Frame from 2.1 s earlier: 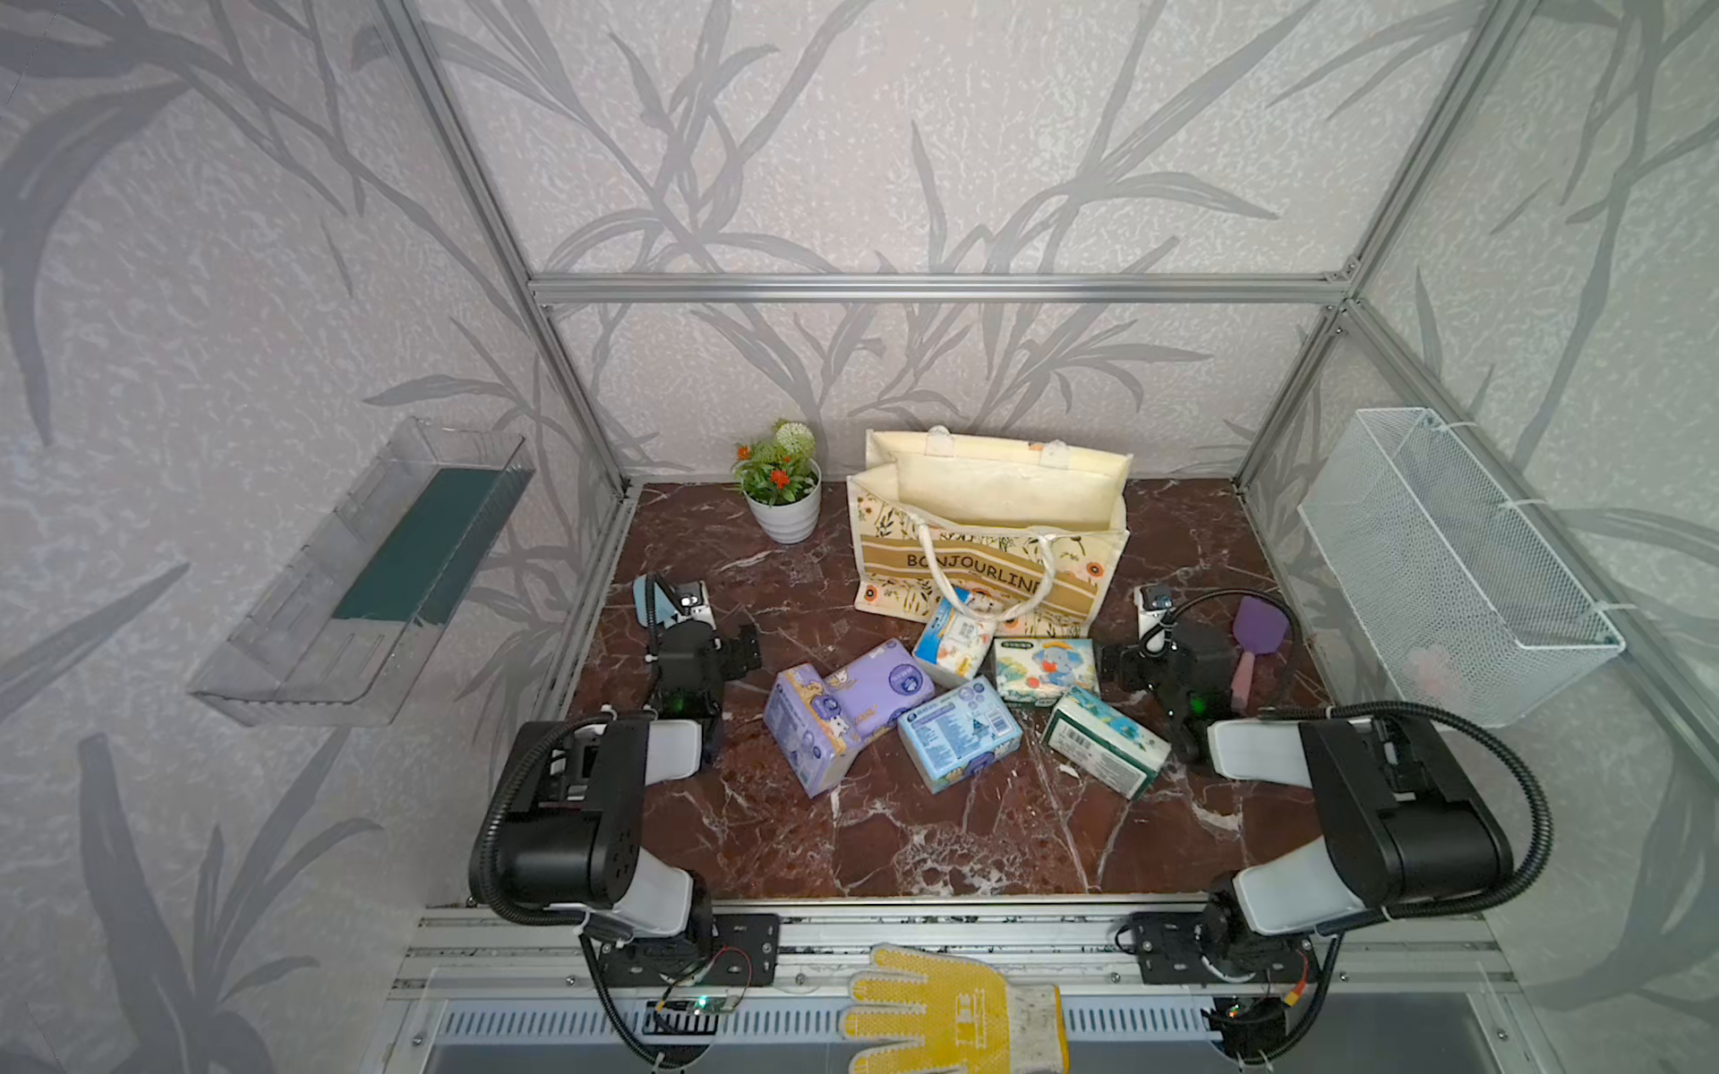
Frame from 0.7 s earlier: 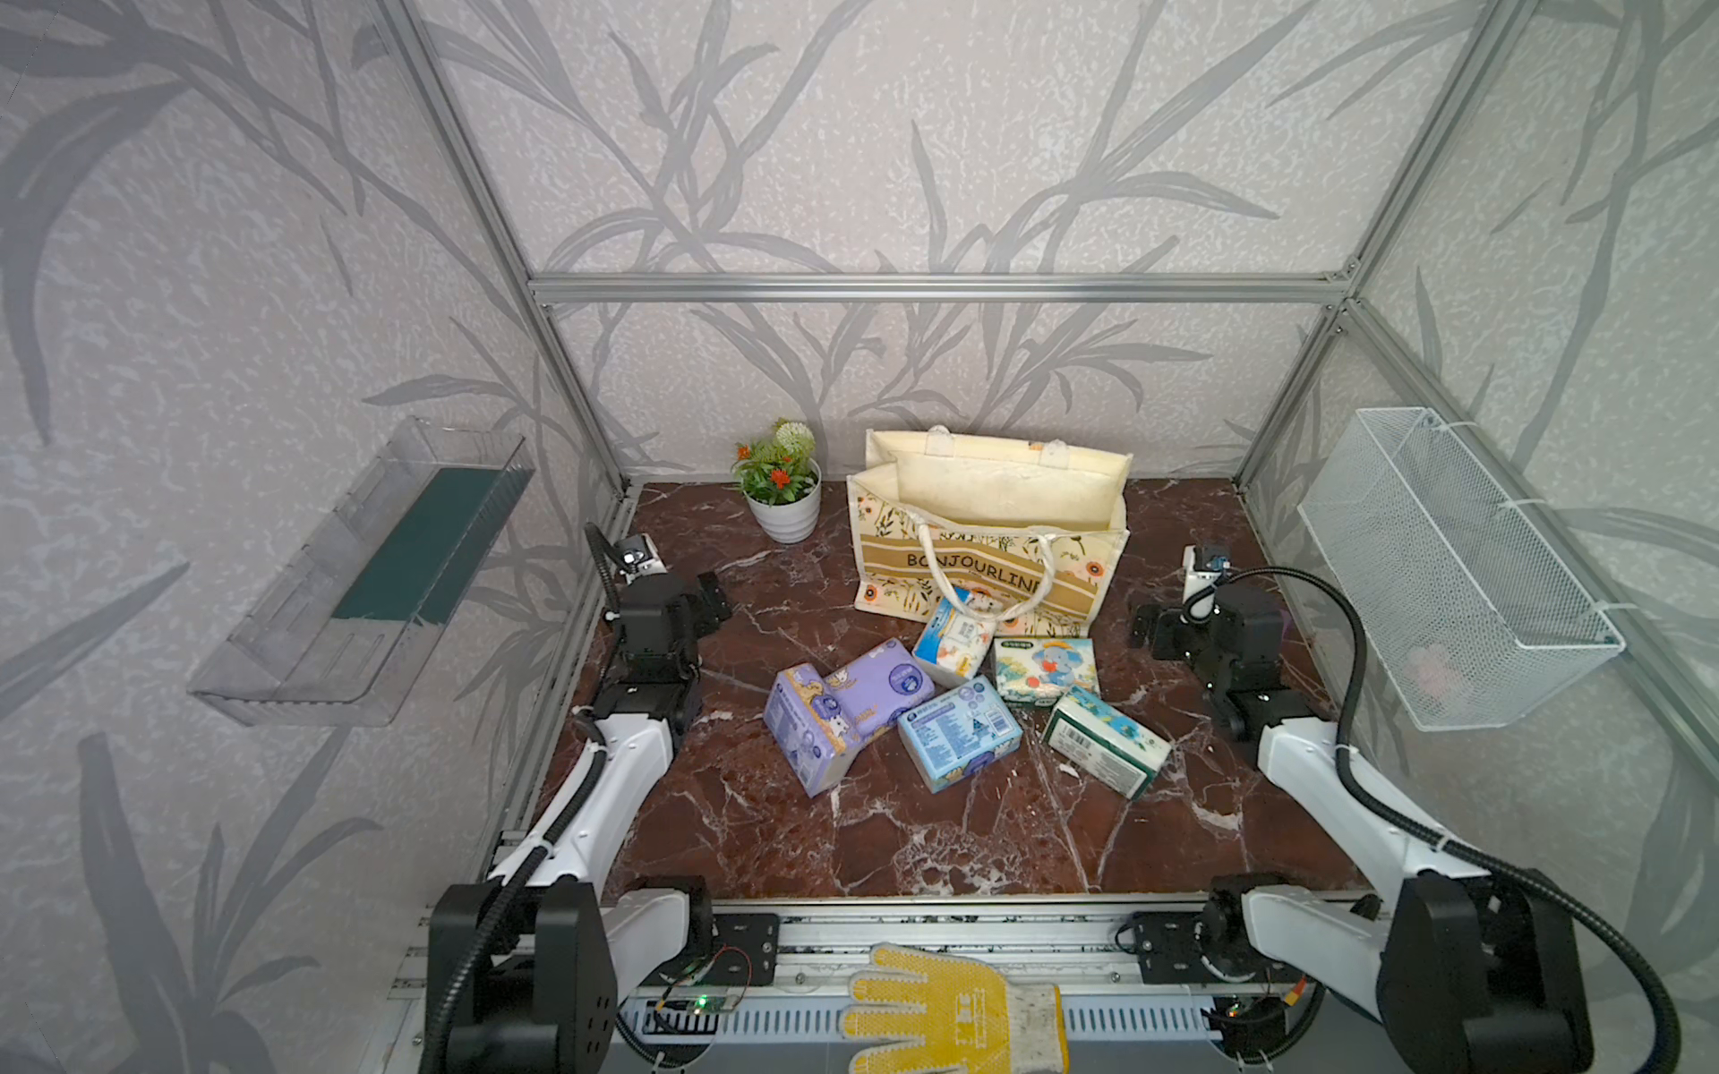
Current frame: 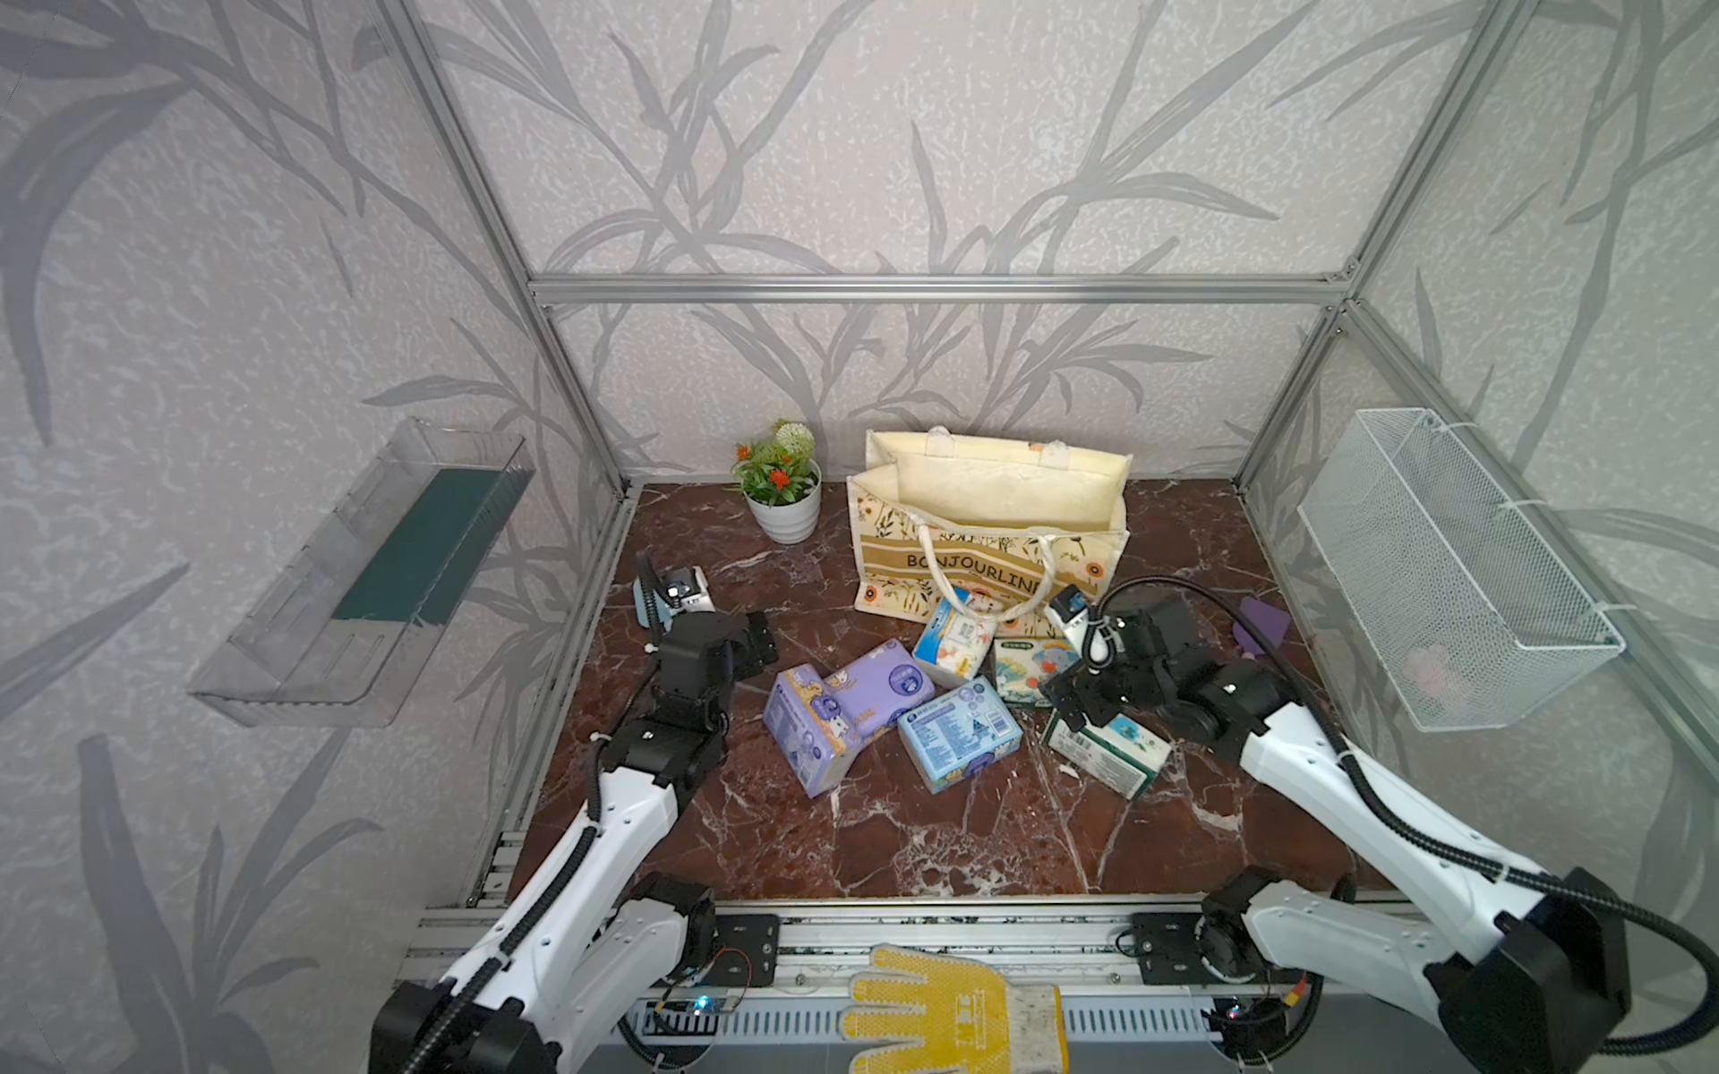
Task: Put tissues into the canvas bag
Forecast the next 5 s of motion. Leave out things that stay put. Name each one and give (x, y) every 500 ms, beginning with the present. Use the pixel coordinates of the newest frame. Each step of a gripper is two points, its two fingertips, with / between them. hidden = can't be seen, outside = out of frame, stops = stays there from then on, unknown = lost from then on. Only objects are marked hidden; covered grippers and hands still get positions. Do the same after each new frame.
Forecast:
green and white tissue pack: (1107, 741) (1107, 741) (1107, 741) (1105, 743) (1095, 737) (1077, 706) (1050, 637) (1013, 542) (972, 470) (958, 460) (962, 478)
left gripper: (763, 615)/(774, 658) (767, 623)/(777, 666) (771, 622)/(782, 668) (774, 618)/(785, 664) (776, 603)/(787, 649) (793, 553)/(801, 600) (823, 482)/(826, 530) (853, 458)/(846, 502) (877, 465)/(859, 502) (887, 471)/(863, 506) (889, 474)/(865, 509)
right gripper: (1045, 687)/(1072, 730) (1069, 722)/(1111, 761) (1069, 743)/(1109, 777) (1069, 748)/(1109, 780) (1067, 737)/(1111, 772) (1060, 709)/(1107, 739) (1038, 642)/(1087, 663) (997, 543)/(1037, 568) (959, 464)/(984, 495) (944, 452)/(965, 480) (945, 470)/(967, 497)

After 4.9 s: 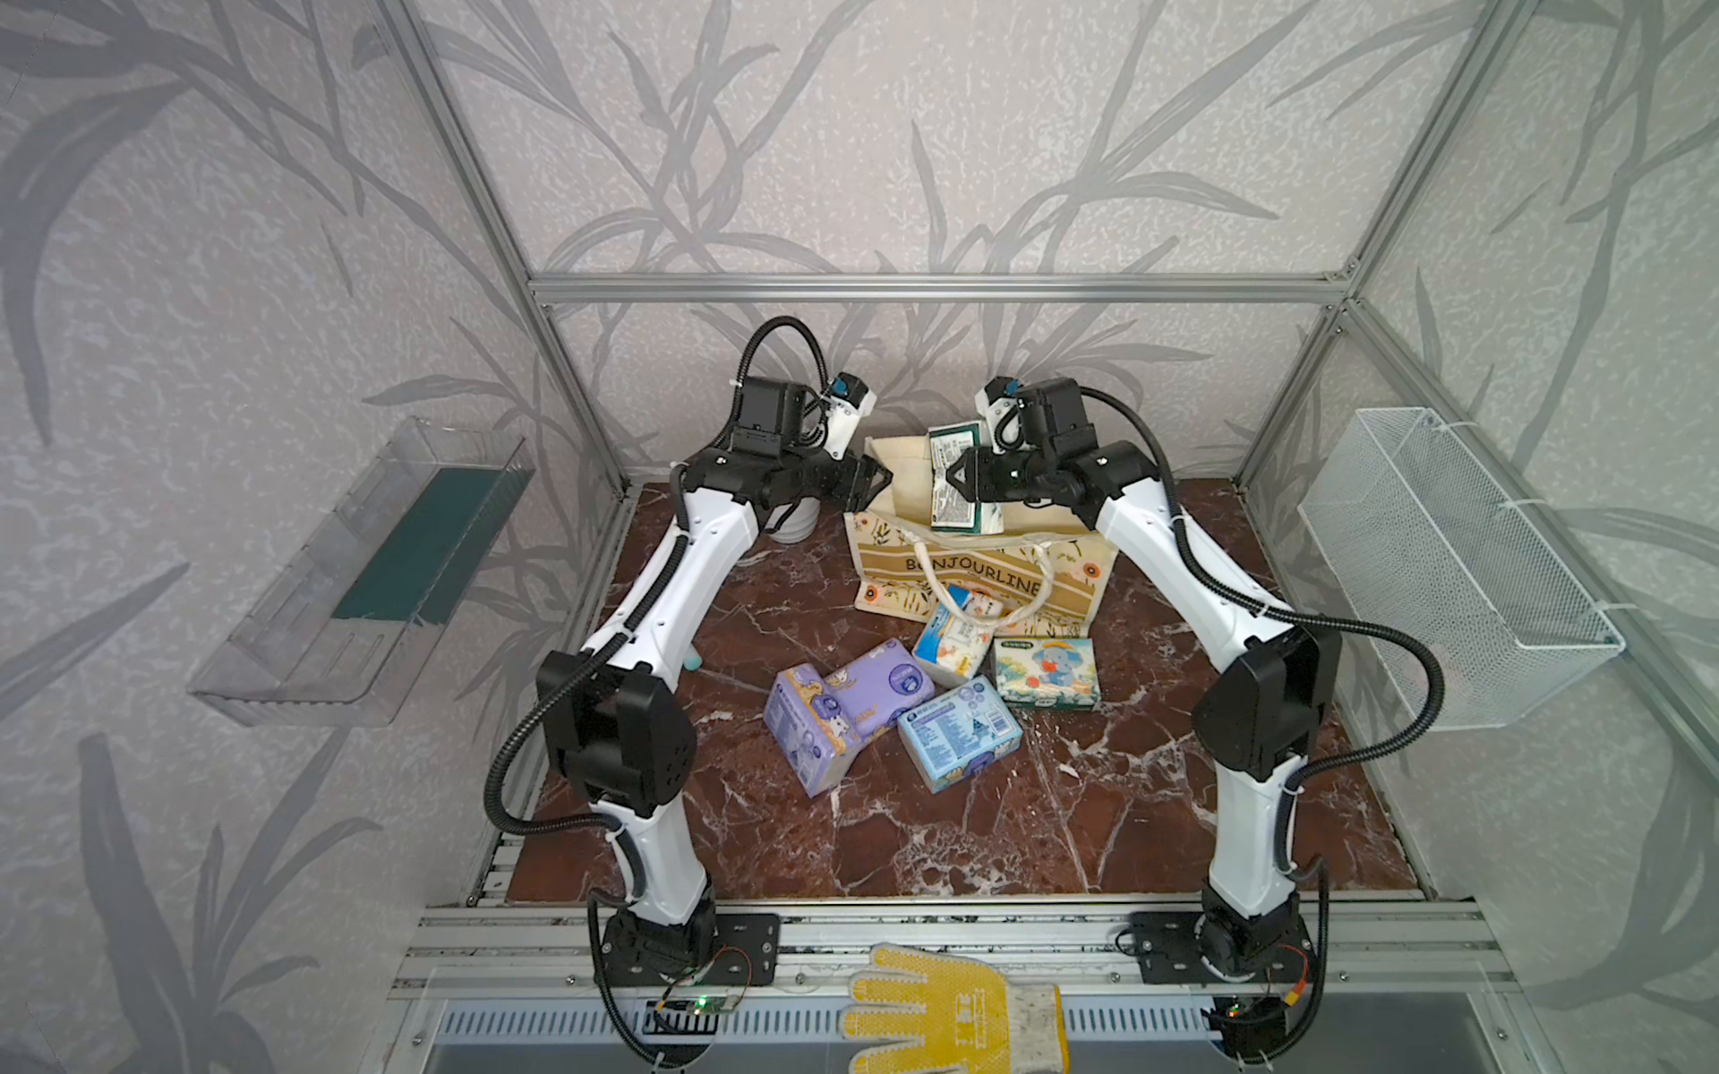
green and white tissue pack: (962, 478) (961, 479) (947, 493) (965, 480) (977, 481) (973, 508) (967, 530) (969, 537) (971, 529) (971, 513) (961, 514)
left gripper: (889, 473)/(865, 507) (889, 484)/(865, 517) (887, 453)/(874, 495) (903, 437)/(895, 471) (916, 457)/(905, 483) stops
right gripper: (945, 470)/(967, 497) (944, 474)/(966, 500) (930, 488)/(954, 512) (946, 472)/(967, 502) (956, 472)/(971, 505) (944, 498)/(962, 530) (943, 524)/(964, 554) (948, 526)/(967, 551) (950, 516)/(969, 540) (949, 495)/(971, 517) (936, 492)/(961, 515)

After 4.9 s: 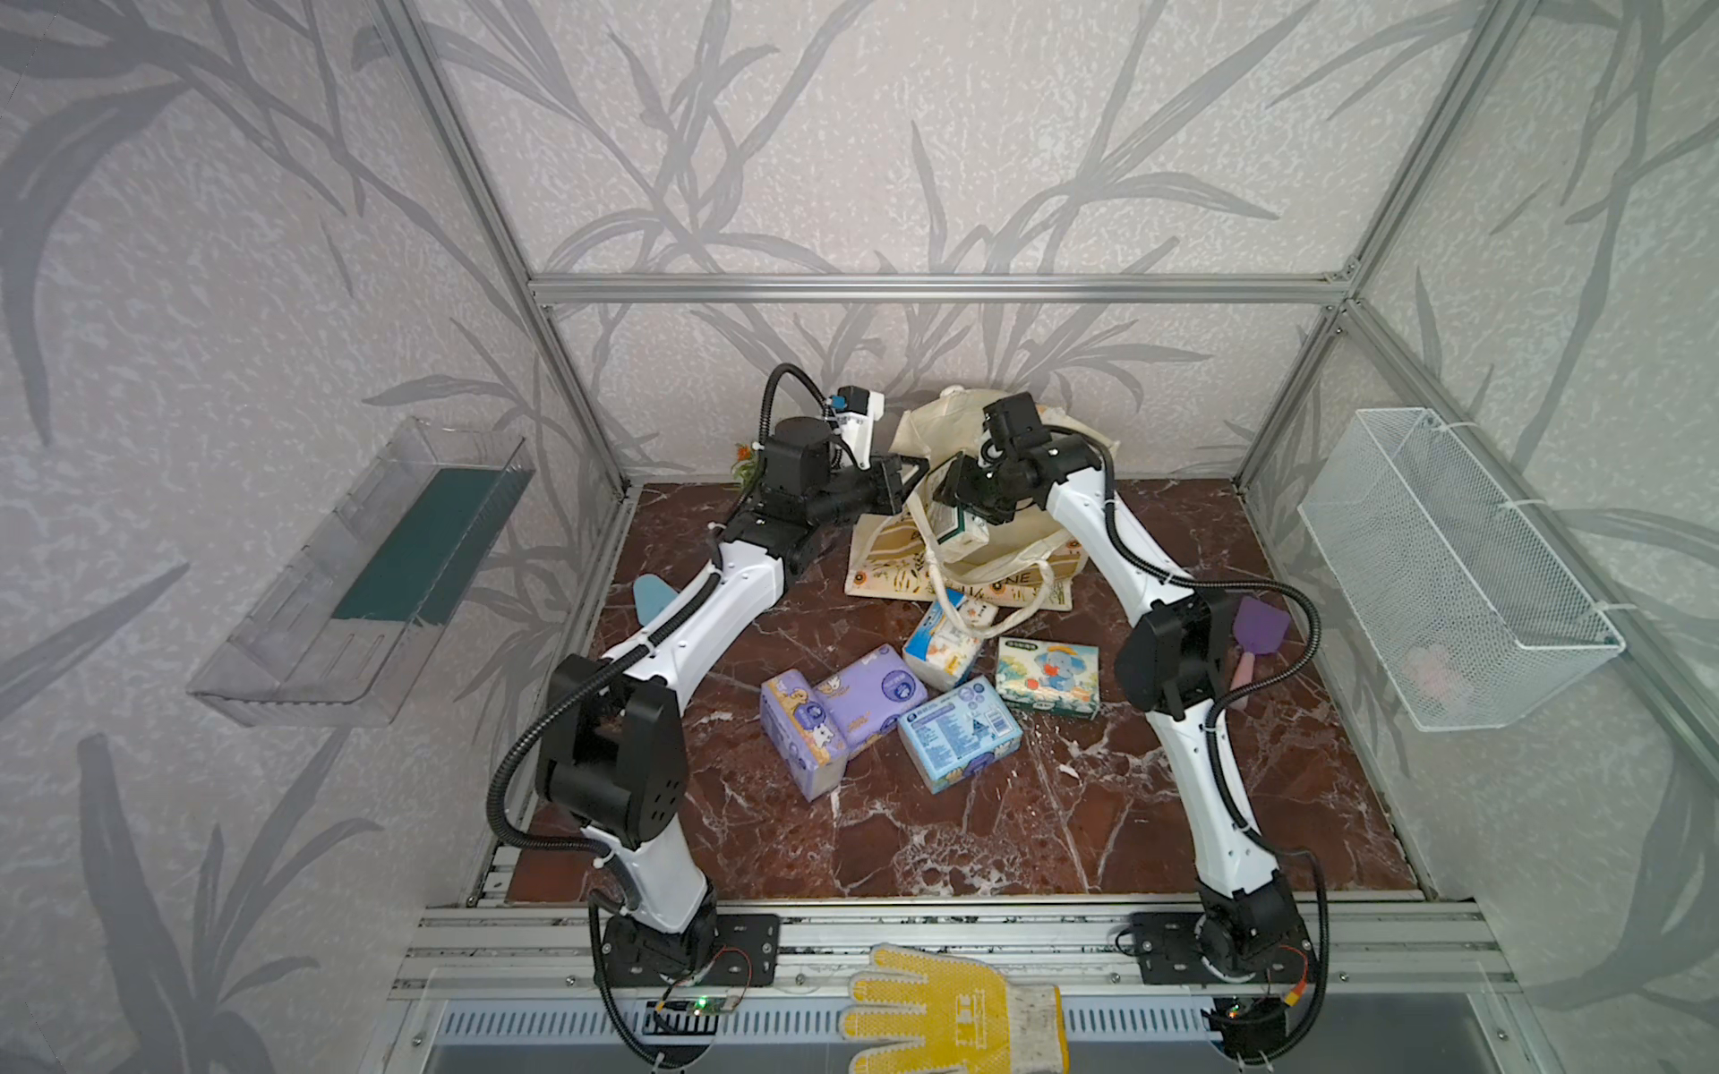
green and white tissue pack: (962, 513) (960, 519) (956, 524) (957, 529) (966, 534) (953, 525) (949, 528) (948, 531) (939, 539) stops
left gripper: (929, 462)/(905, 491) (924, 456)/(901, 484) (918, 442)/(897, 472) (914, 430)/(892, 459) (919, 430)/(897, 462) (923, 439)/(902, 469) (922, 440)/(900, 470) (908, 447)/(887, 476) (901, 460)/(880, 487) (884, 474)/(869, 504) (857, 490)/(855, 526)
right gripper: (937, 491)/(962, 513) (934, 495)/(960, 521) (932, 503)/(956, 530) (936, 513)/(960, 543) (947, 520)/(971, 547) (932, 505)/(956, 539) (931, 506)/(954, 539) (930, 510)/(954, 540) (926, 510)/(957, 523) stops

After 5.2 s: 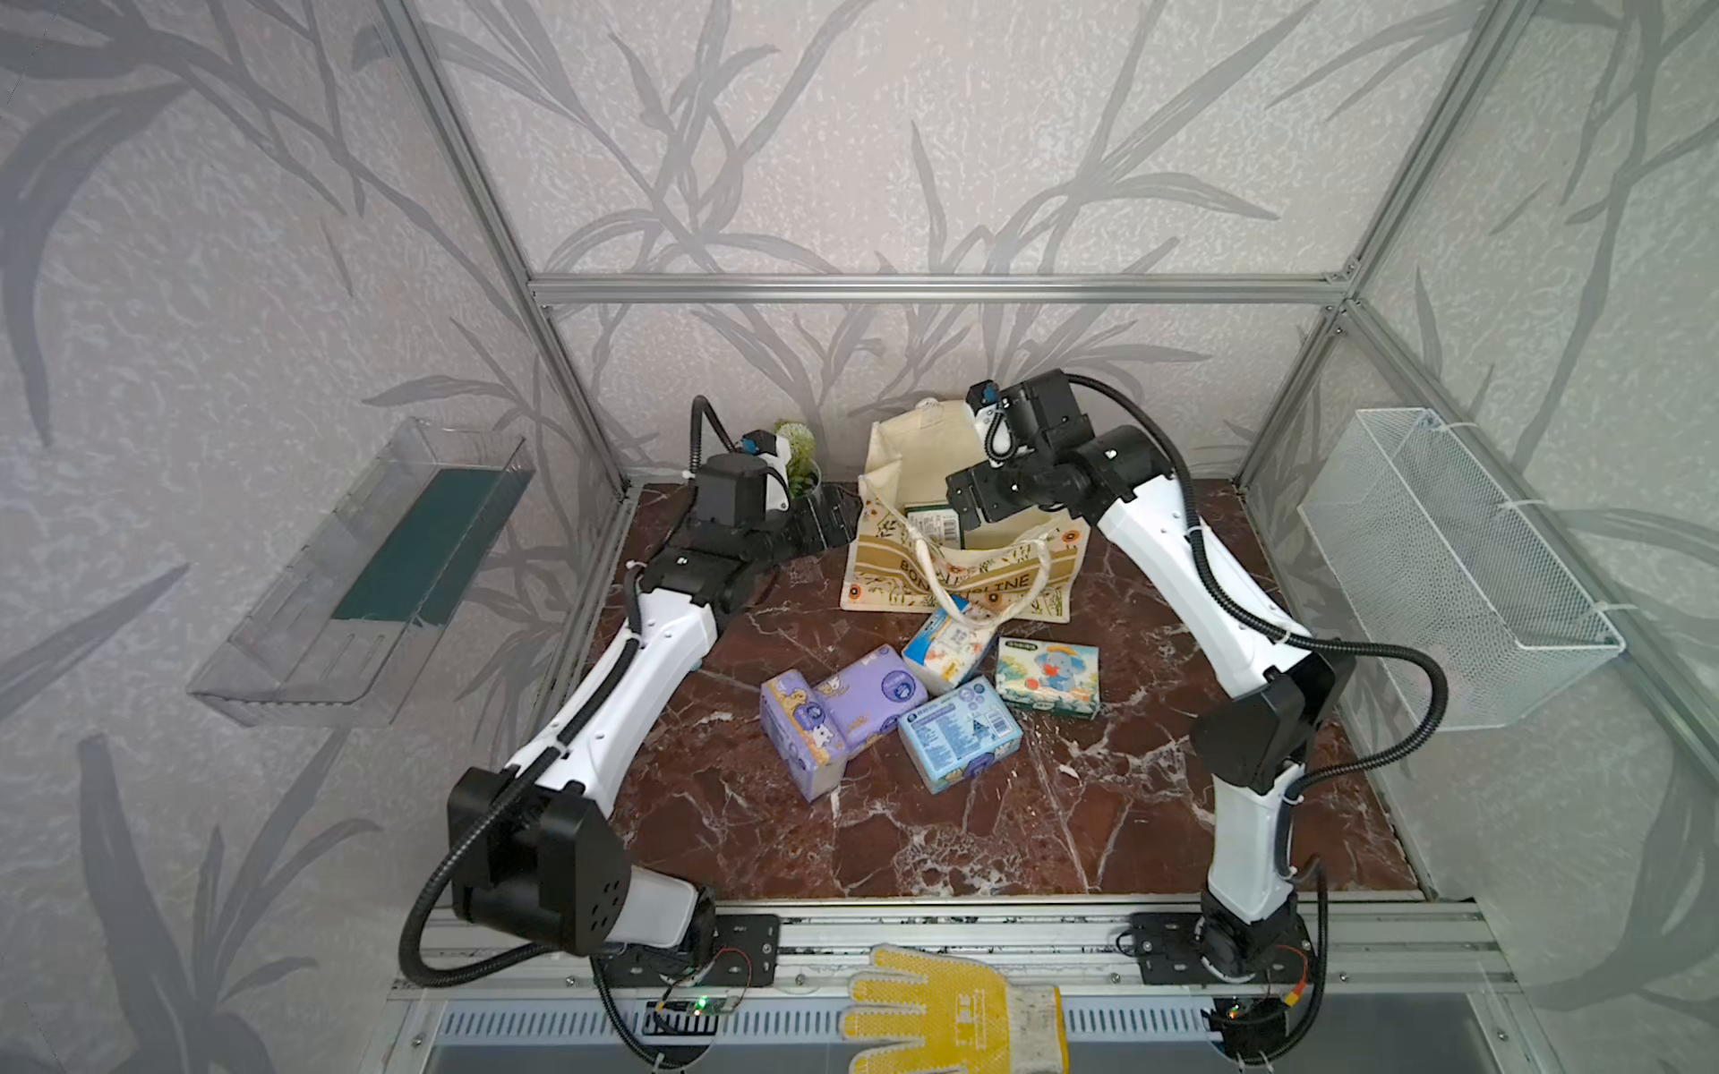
purple tissue pack: (803, 733) (803, 733) (803, 733) (800, 736) (786, 720) (849, 605) (943, 452) (940, 466) (938, 480) (929, 507) (927, 524)
left gripper: (846, 497)/(849, 534) (739, 537)/(757, 580) (693, 567)/(722, 607) (682, 572)/(712, 612) (692, 556)/(722, 600) (740, 519)/(761, 567) (806, 475)/(813, 526) (847, 470)/(844, 515) (889, 465)/(875, 504) stops
right gripper: (948, 483)/(964, 526) (830, 628)/(859, 671) (765, 741)/(800, 779) (760, 736)/(795, 773) (762, 714)/(799, 751) (833, 603)/(869, 638) (932, 460)/(964, 489) (927, 469)/(958, 495) (922, 479)/(952, 501) (911, 507)/(940, 526) (911, 513)/(940, 537)

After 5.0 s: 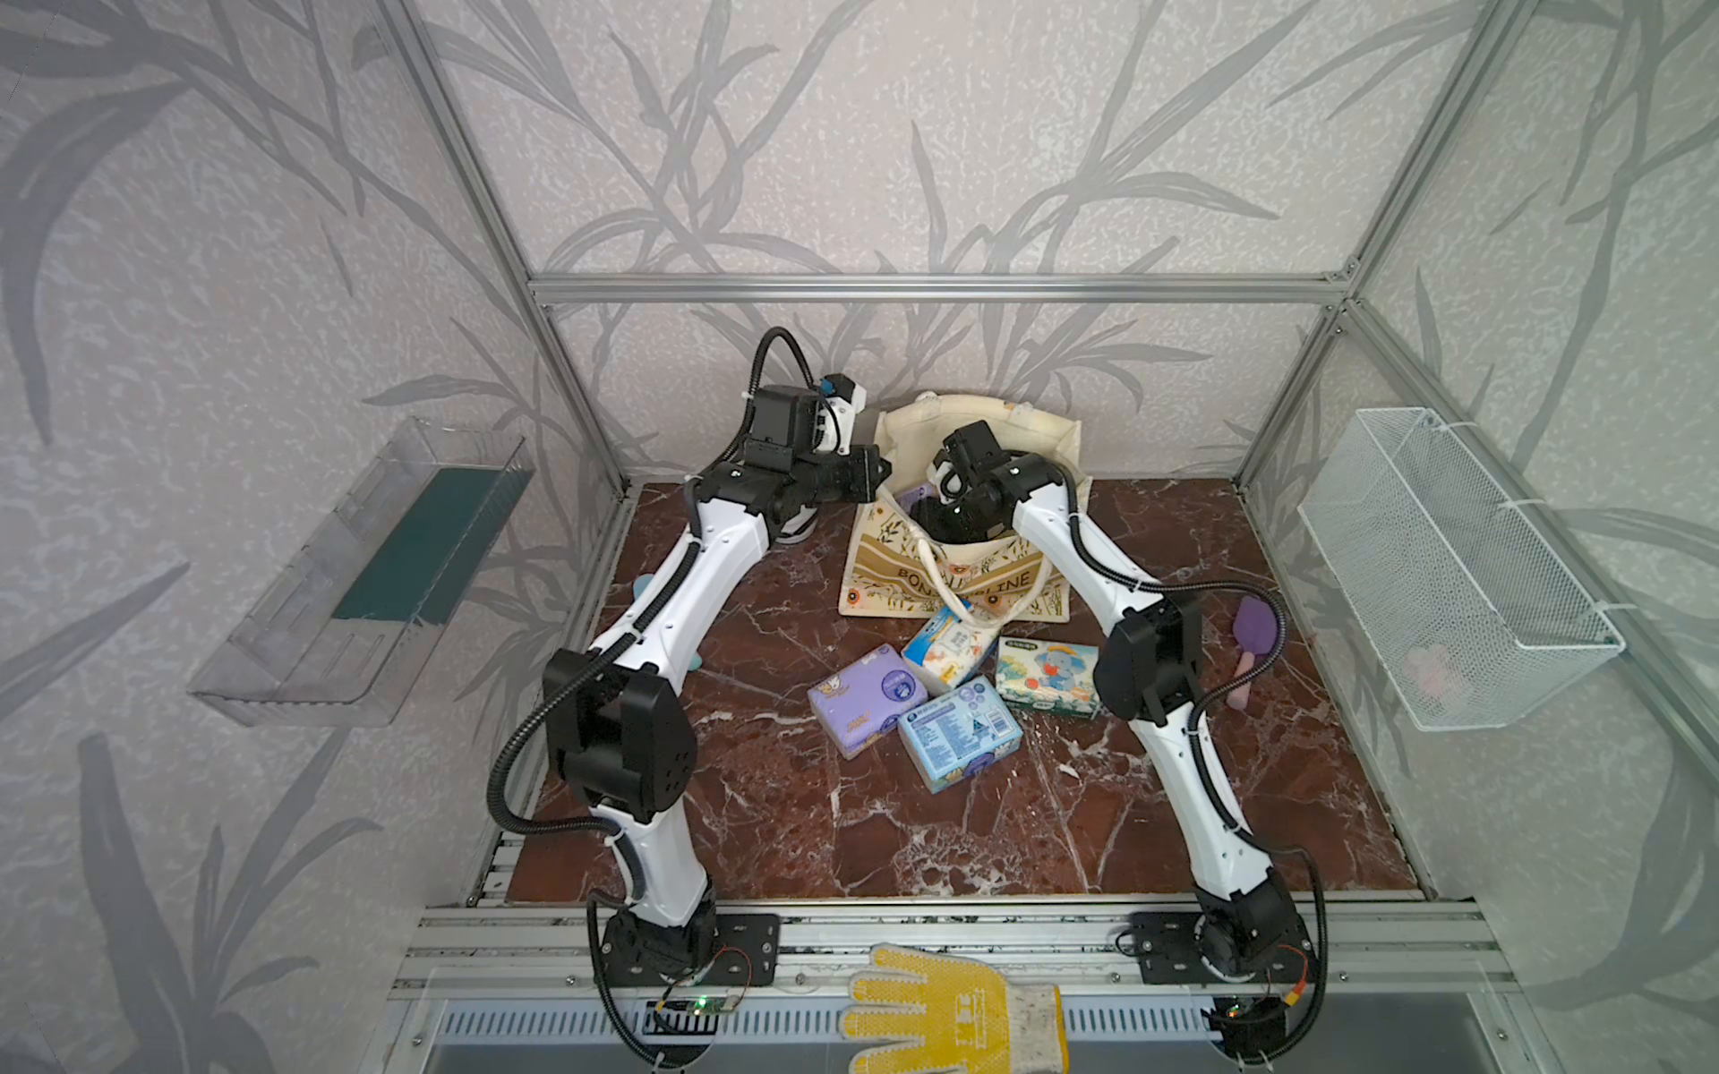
left gripper: (889, 459)/(876, 497) (879, 459)/(860, 495) (868, 460)/(851, 503) (853, 484)/(844, 530) (822, 542)/(822, 591) (866, 602)/(859, 649) (910, 662)/(897, 707) (949, 707)/(930, 750) (964, 708)/(945, 754) (971, 706)/(953, 751) (978, 706)/(962, 746)
right gripper: (911, 513)/(940, 537) (913, 512)/(942, 534) (916, 492)/(938, 525) (938, 476)/(952, 512) (994, 545)/(1013, 588) (999, 616)/(1014, 658) (1004, 686)/(1015, 727) (1003, 738)/(1013, 779) (995, 738)/(1015, 778) (994, 736)/(1015, 773) (1005, 728)/(1026, 760)

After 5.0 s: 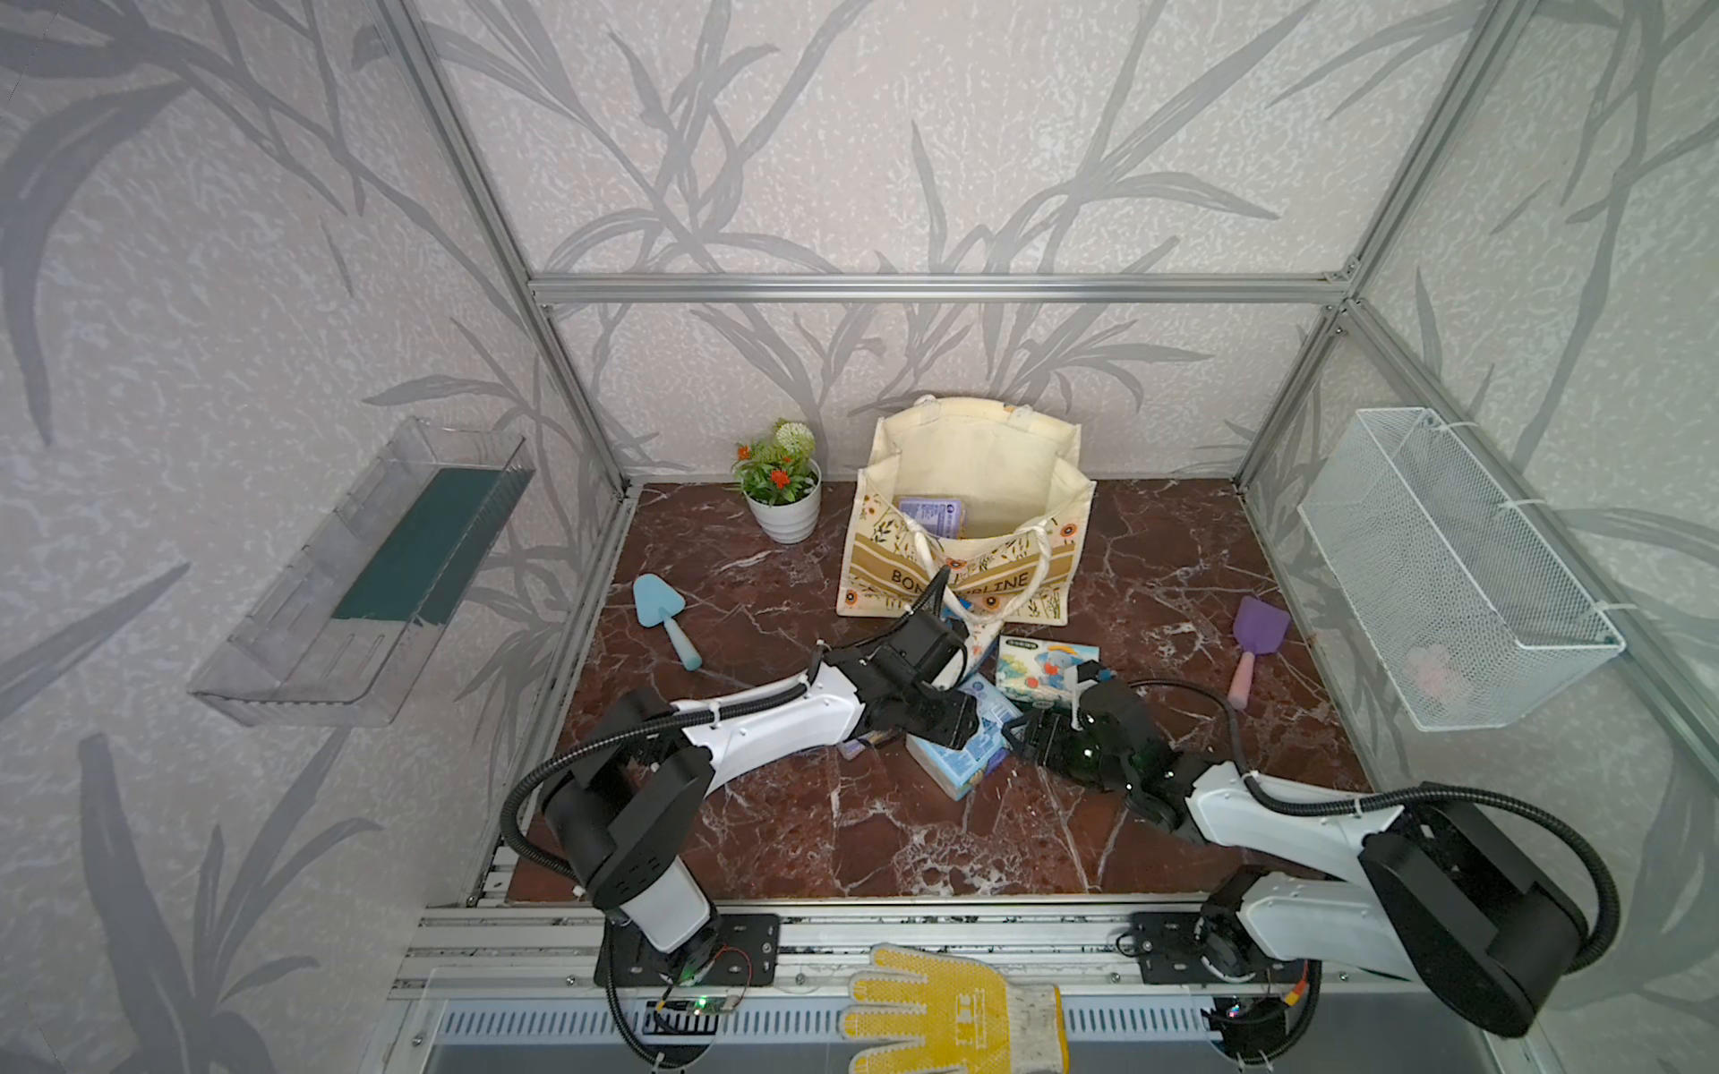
light blue tissue pack: (964, 736) (971, 736) (972, 736) (974, 736) (981, 736) (985, 736) (991, 733) (986, 728) (971, 725) (951, 714) (943, 669)
left gripper: (978, 706)/(962, 746) (973, 706)/(957, 749) (966, 708)/(952, 751) (983, 708)/(969, 751) (994, 715)/(977, 748) (994, 717)/(975, 744) (991, 717)/(970, 744) (983, 714)/(962, 741) (966, 712)/(946, 742) (948, 704)/(923, 738) (935, 663)/(911, 703)
right gripper: (1005, 728)/(1026, 760) (1012, 725)/(1033, 757) (997, 736)/(1023, 768) (997, 737)/(1022, 769) (1008, 733)/(1030, 763) (1012, 735)/(1033, 765) (1018, 736)/(1039, 768) (1050, 709)/(1069, 746) (1084, 650)/(1096, 690) (1111, 603)/(1108, 644) (1109, 588)/(1104, 631)

